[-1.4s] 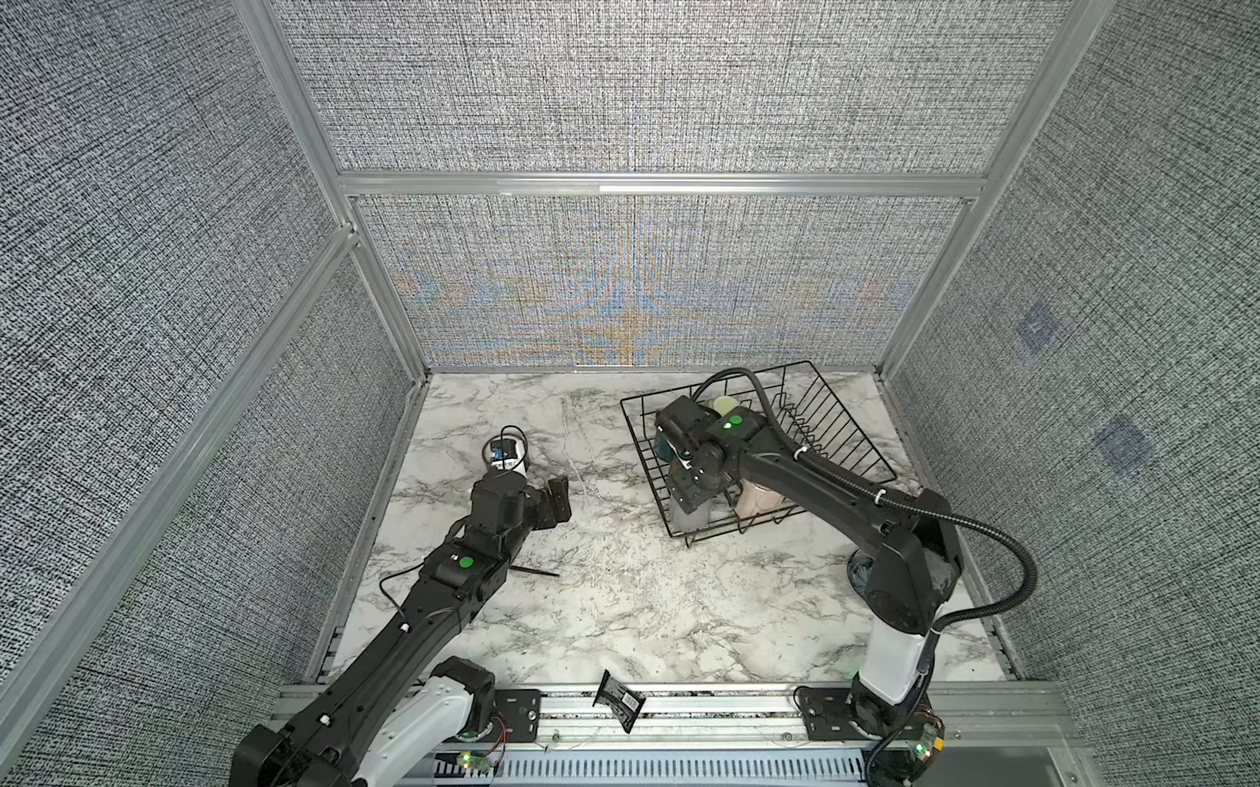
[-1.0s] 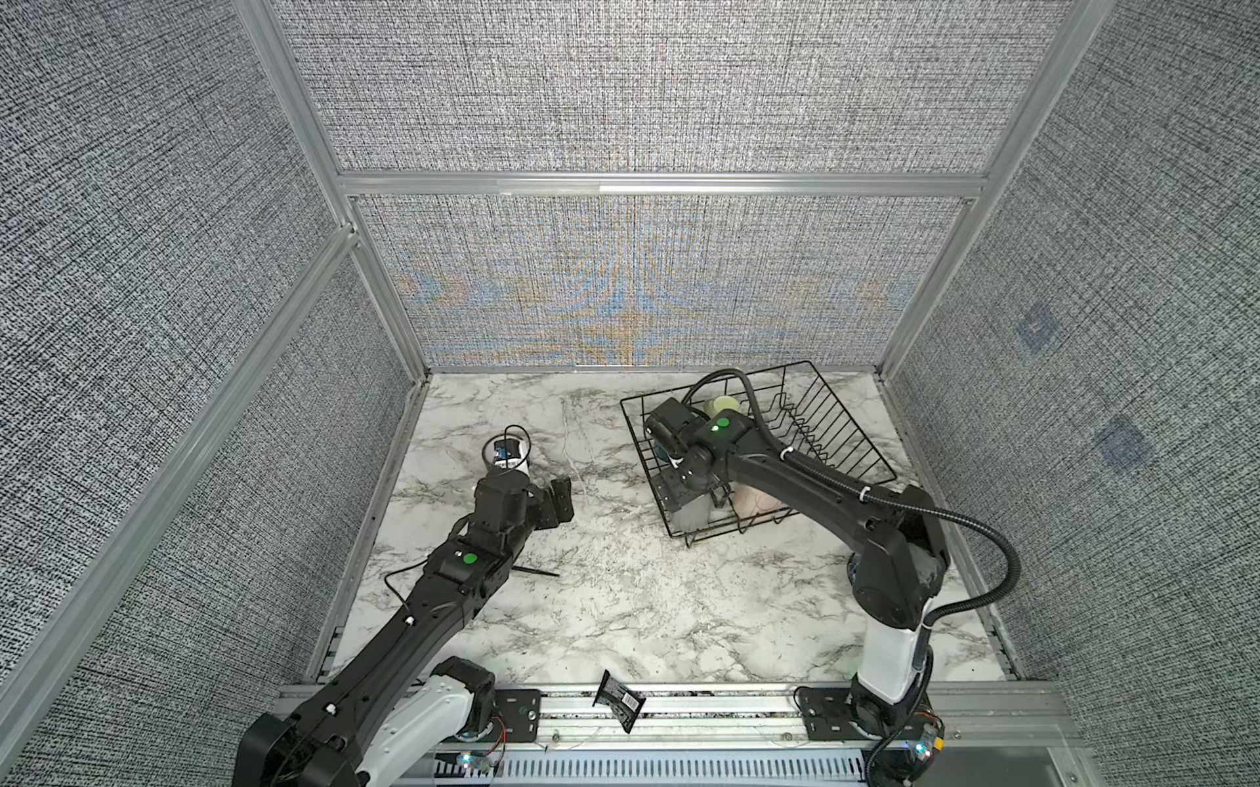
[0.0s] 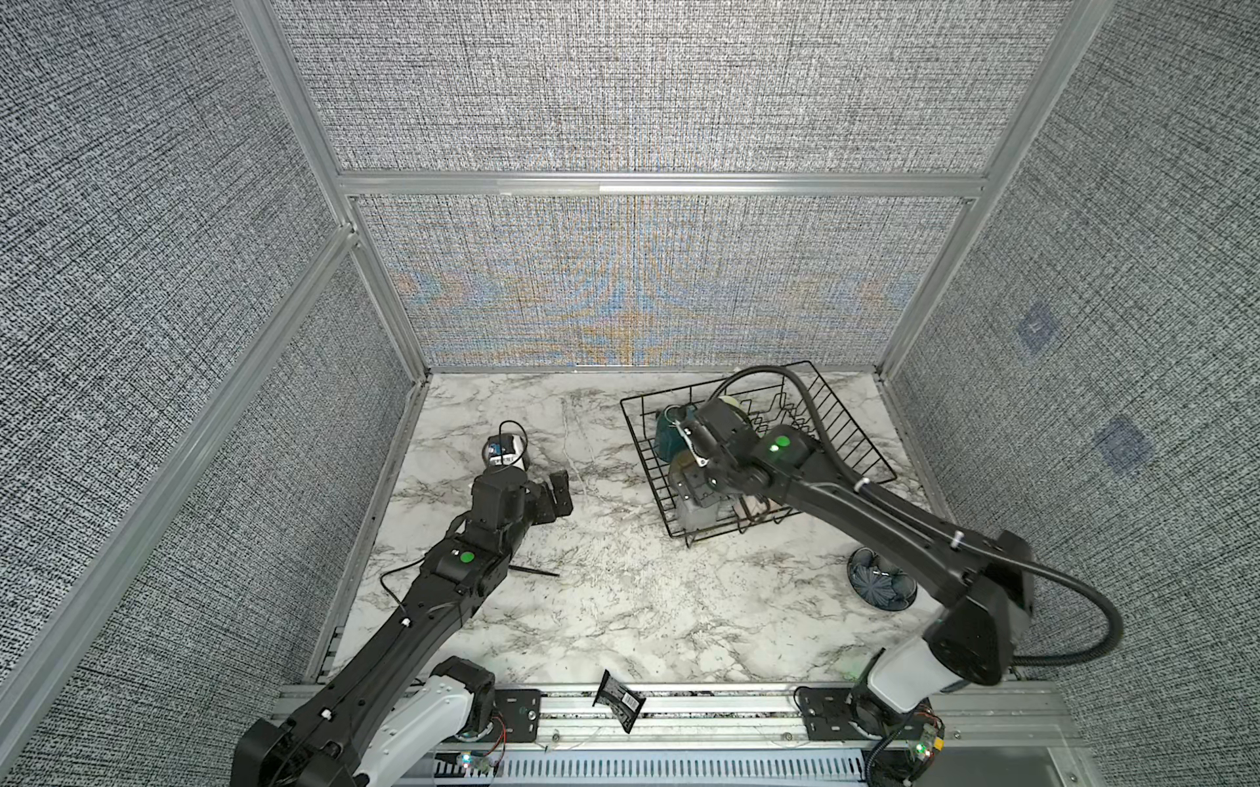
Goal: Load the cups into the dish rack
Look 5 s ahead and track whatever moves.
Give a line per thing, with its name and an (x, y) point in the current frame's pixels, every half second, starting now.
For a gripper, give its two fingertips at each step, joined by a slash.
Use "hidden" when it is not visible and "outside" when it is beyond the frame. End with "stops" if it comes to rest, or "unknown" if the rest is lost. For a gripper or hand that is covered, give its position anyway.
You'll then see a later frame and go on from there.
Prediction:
black wire dish rack: (754, 453) (754, 453) (754, 453) (754, 453) (754, 453) (726, 459) (691, 467) (676, 470) stops
teal cup: (673, 433) (673, 433) (673, 433) (673, 433) (673, 433) (648, 435) (615, 438) (601, 439) stops
yellow-green cup: hidden (722, 421) (722, 421) (722, 421) (722, 421) (698, 427) (668, 434) (654, 437) stops
amber cup: (685, 470) (685, 470) (685, 470) (685, 470) (685, 470) (656, 474) (619, 478) (602, 480) stops
light gray mug: (697, 502) (697, 502) (697, 502) (697, 502) (697, 502) (662, 506) (618, 511) (598, 514) stops
clear glass cup: hidden (736, 456) (736, 456) (736, 456) (736, 456) (709, 462) (675, 469) (659, 472) stops
pink mug: (762, 486) hidden (762, 486) (762, 486) (762, 486) (728, 494) (685, 504) (665, 508) stops
robot's left gripper: (514, 483)/(565, 474) (504, 473)/(559, 470) (523, 470)/(574, 464) (514, 481)/(565, 473) (494, 490)/(547, 478) (499, 496)/(549, 483) (494, 487)/(545, 474) (467, 478)/(519, 464) (461, 481)/(515, 478) (447, 487)/(500, 480) (457, 474)/(507, 470)
robot's right gripper: (683, 486)/(726, 462) (735, 471)/(788, 455) (804, 421)/(852, 432) (834, 397)/(878, 411) (821, 414)/(854, 423) (792, 425)/(824, 430) (754, 450)/(788, 453) (758, 443)/(801, 446) (797, 474)/(848, 474) (820, 476)/(867, 484) (789, 477)/(835, 477)

